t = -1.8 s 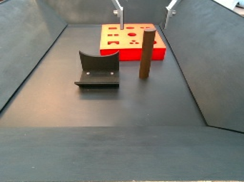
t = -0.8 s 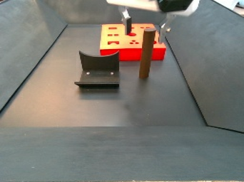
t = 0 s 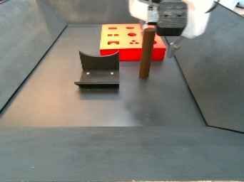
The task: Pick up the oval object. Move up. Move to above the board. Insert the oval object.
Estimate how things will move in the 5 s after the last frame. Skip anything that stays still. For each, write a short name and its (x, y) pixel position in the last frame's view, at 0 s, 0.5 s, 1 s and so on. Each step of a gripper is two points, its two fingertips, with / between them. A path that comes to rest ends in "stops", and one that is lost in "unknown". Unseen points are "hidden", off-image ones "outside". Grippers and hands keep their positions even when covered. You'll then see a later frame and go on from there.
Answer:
brown oval peg: (147, 53) (147, 53) (148, 54) (150, 55) (150, 54) (151, 46) (157, 30) (167, 17) (176, 6) hidden hidden
gripper: (146, 44)/(168, 56) (146, 40)/(164, 53) (145, 44)/(155, 52) (147, 44)/(155, 50) (148, 44)/(156, 50) (148, 36)/(156, 41) (155, 16)/(164, 20) outside outside outside outside

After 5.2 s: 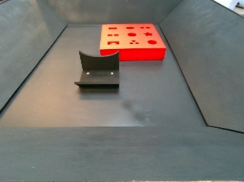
brown oval peg: hidden hidden hidden hidden hidden hidden (128, 8) (127, 8) (126, 9) (128, 12) (130, 13)
gripper: outside outside outside outside outside outside outside outside outside outside outside/(131, 1)

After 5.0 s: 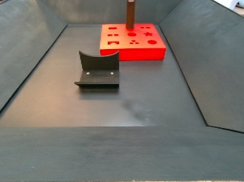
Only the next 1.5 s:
brown oval peg: (130, 13) (131, 14) (132, 16) (133, 17)
gripper: outside/(131, 1) (131, 0)/(132, 3) (133, 1)/(134, 3) (133, 6)/(134, 9)

